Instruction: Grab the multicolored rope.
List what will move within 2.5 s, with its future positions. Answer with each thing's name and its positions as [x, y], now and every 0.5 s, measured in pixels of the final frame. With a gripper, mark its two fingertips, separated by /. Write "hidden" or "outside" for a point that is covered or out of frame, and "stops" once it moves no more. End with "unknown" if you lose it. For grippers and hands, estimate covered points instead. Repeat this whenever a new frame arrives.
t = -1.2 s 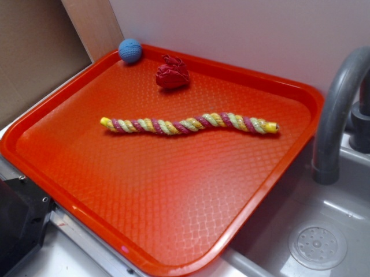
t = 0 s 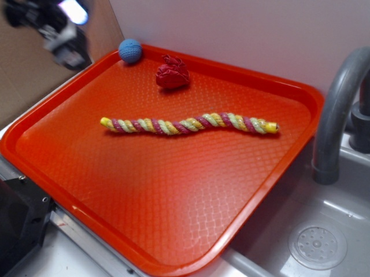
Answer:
multicolored twisted rope: [190, 125] [190, 125] [190, 125] [188, 127] [184, 132] [165, 123]
robot's right gripper: [117, 43]/[113, 75] [178, 103]/[171, 132] [198, 140]/[189, 171] [202, 145]/[196, 171] [192, 150]/[188, 167] [164, 112]/[165, 128]

